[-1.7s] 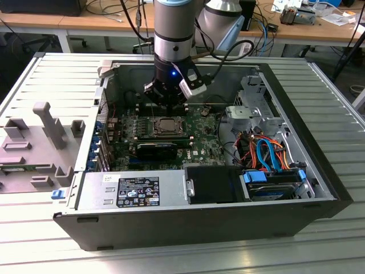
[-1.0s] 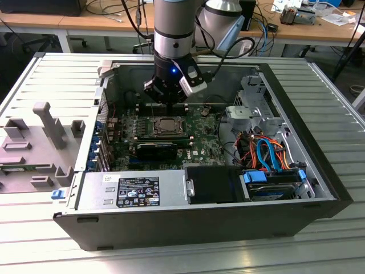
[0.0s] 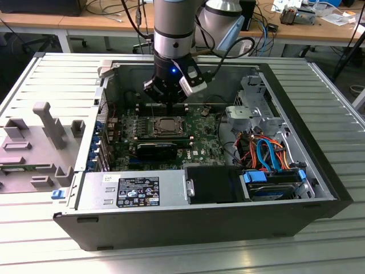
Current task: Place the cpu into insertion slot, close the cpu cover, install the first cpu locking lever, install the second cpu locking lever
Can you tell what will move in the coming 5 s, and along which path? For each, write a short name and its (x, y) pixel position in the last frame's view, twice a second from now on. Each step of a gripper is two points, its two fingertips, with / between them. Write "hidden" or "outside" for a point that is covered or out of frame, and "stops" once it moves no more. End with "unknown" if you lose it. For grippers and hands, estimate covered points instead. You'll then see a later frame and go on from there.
gripper: (169, 113)/(169, 113) (166, 113)/(166, 113) (162, 113)/(161, 113) (155, 113)/(154, 113) (149, 111)/(149, 111) (147, 109)/(147, 109) (147, 106)/(146, 106) stops

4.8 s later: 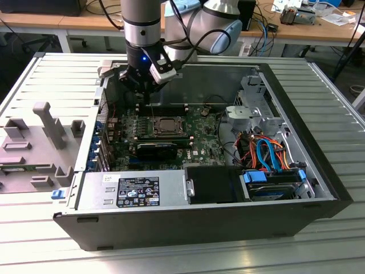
metal CPU locking lever: (152, 109) (152, 109) (152, 109) (152, 109) (152, 109) (153, 109) (153, 109) (156, 109) (158, 110) (161, 110) (163, 111)

